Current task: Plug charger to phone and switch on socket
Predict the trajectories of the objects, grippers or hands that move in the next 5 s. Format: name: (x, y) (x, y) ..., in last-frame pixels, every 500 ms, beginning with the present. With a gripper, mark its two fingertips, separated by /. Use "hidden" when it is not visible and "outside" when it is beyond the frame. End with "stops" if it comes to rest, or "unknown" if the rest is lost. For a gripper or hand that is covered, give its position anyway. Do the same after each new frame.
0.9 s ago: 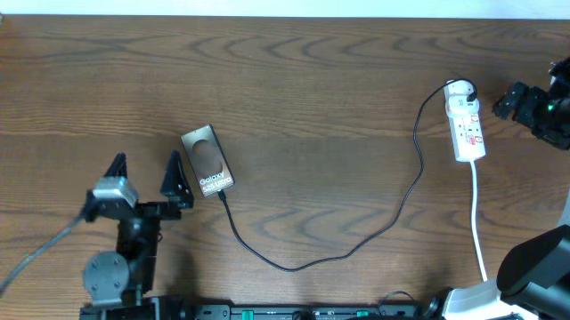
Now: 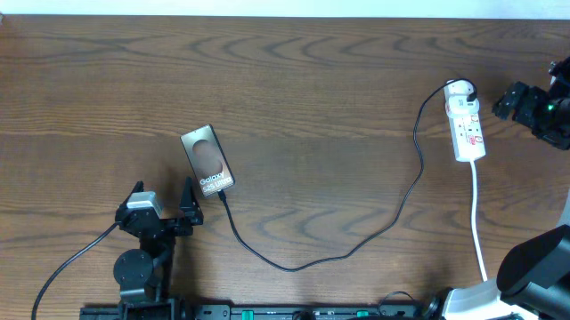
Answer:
robot's right gripper: (496, 107)/(539, 128) (496, 107)/(539, 128) (496, 107)/(539, 128) (505, 92)/(549, 112) (446, 110)/(496, 114) (425, 166)/(473, 168) (418, 185)/(463, 187) (424, 180)/(473, 182) stops

